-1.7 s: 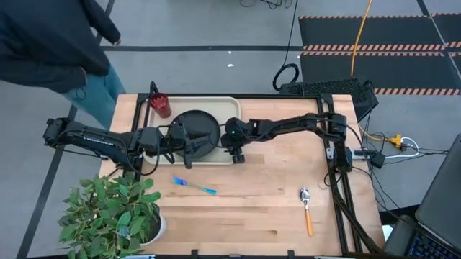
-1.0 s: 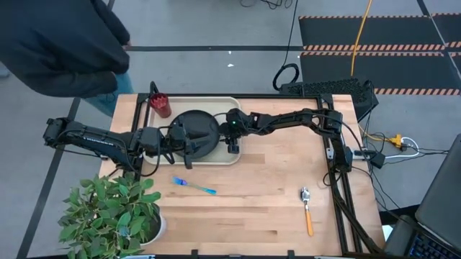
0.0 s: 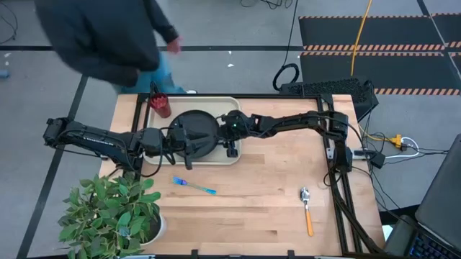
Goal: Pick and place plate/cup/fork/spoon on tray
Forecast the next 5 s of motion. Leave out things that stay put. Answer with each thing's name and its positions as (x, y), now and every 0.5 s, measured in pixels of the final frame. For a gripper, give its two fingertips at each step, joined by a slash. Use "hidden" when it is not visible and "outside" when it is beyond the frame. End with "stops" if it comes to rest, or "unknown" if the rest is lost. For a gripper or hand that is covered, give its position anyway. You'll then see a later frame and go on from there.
robot's right gripper: (215, 143)/(214, 137) (219, 158)/(217, 151) (219, 152)/(218, 146) (219, 152)/(218, 146) (217, 153)/(216, 147) (215, 150)/(215, 144) (223, 155)/(222, 149) (235, 158)/(234, 152) (238, 163)/(237, 156) (234, 160)/(233, 154) (246, 163)/(246, 155)

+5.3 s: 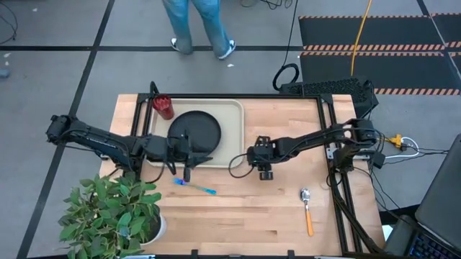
iridescent blue fork: (194, 186) (194, 186) (194, 186) (194, 186) (194, 186) (196, 183) (207, 172) (217, 160) (223, 148) (229, 137) (232, 135)
robot's left gripper: (213, 152)/(213, 158) (203, 166)/(204, 172) (196, 182)/(196, 187) (191, 181)/(191, 187) (190, 182)/(189, 188) (189, 185)/(189, 185) (194, 182)/(194, 182) (211, 156)/(211, 157) (223, 132)/(223, 132) (226, 130)/(226, 131) (228, 130)/(228, 131)
robot's right gripper: (257, 163)/(257, 155) (264, 151)/(266, 143) (266, 146)/(267, 138) (266, 143)/(268, 136) (266, 144)/(268, 136) (266, 144)/(268, 136) (266, 144)/(267, 136) (273, 144)/(274, 136) (275, 138)/(277, 131) (277, 137)/(279, 129) (275, 123)/(279, 116)

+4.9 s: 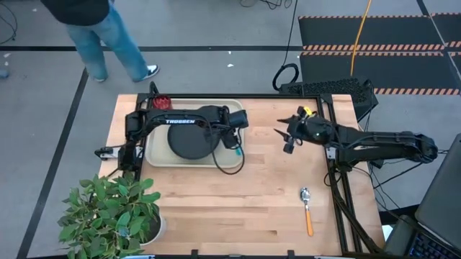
robot's left gripper: (229, 130)/(229, 130) (228, 129)/(228, 129) (227, 127)/(227, 127) (229, 124)/(226, 125) (238, 116)/(237, 119) (235, 104)/(236, 107) (248, 122)/(248, 125) (237, 103)/(238, 106) (229, 94)/(230, 97) (226, 93)/(227, 96) (220, 99)/(220, 101)
robot's right gripper: (275, 127)/(278, 119) (279, 118)/(283, 110) (279, 112)/(284, 104) (279, 111)/(284, 103) (279, 110)/(284, 103) (280, 107)/(286, 100) (281, 106)/(286, 98) (270, 107)/(274, 101) (246, 104)/(249, 97) (233, 112)/(235, 106) (229, 114)/(231, 108)

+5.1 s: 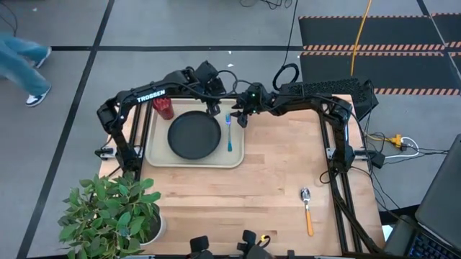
robot's left gripper: (219, 100)/(220, 103) (218, 104)/(219, 107) (219, 97)/(219, 100) (212, 93)/(213, 96) (211, 95)/(212, 98) (210, 97)/(211, 100) (210, 98)/(211, 101) (209, 98)/(210, 101) (210, 101)/(211, 104) (210, 107)/(211, 110) (210, 107)/(211, 110)
robot's right gripper: (230, 113)/(232, 107) (228, 109)/(230, 103) (230, 113)/(232, 108) (229, 113)/(232, 108) (227, 117)/(229, 112) (230, 120)/(232, 115) (232, 119)/(234, 113) (232, 132)/(232, 125) (230, 136)/(230, 130) (227, 140)/(227, 134) (224, 139)/(225, 132)

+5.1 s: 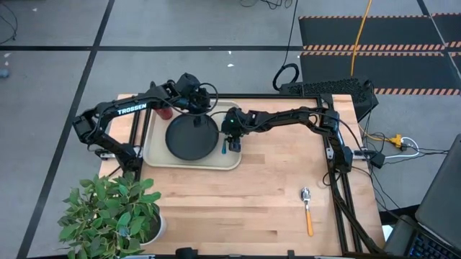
robot's left gripper: (210, 107)/(211, 110) (210, 107)/(211, 110) (210, 107)/(211, 110) (210, 107)/(211, 110) (210, 107)/(211, 110) (209, 109)/(210, 112) (209, 109)/(210, 112) (209, 109)/(210, 113) (210, 109)/(210, 112) (217, 98)/(218, 101) (219, 88)/(220, 91)
robot's right gripper: (224, 139)/(225, 132) (227, 133)/(227, 126) (226, 133)/(227, 126) (225, 134)/(226, 128) (223, 137)/(224, 130) (223, 131)/(224, 125) (221, 133)/(223, 127) (221, 136)/(222, 130) (220, 136)/(222, 130) (242, 138)/(244, 132) (287, 149)/(293, 145)

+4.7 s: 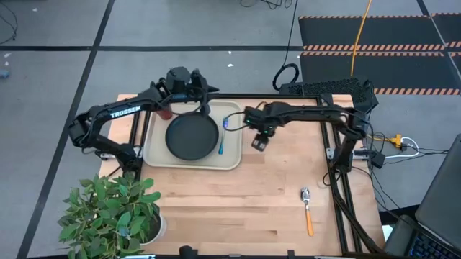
orange-handled spoon: (307, 211) (307, 211) (307, 211) (307, 211) (307, 211) (305, 211) (286, 190) (262, 161) (254, 144) (247, 134) (241, 131)
robot's left gripper: (219, 91)/(220, 94) (219, 88)/(220, 91) (219, 88)/(220, 91) (221, 94)/(222, 98) (221, 96)/(222, 99) (222, 99)/(222, 103) (222, 99)/(222, 103) (222, 98)/(222, 102) (219, 95)/(220, 98) (219, 94)/(220, 97) (215, 93)/(215, 96)
robot's right gripper: (262, 139)/(265, 133) (293, 163)/(300, 160) (298, 186)/(306, 185) (299, 208)/(309, 208) (301, 207)/(311, 206) (304, 207)/(305, 207) (278, 181)/(278, 181) (255, 154)/(255, 154) (250, 138)/(250, 138) (242, 128)/(242, 128) (239, 128)/(239, 128)

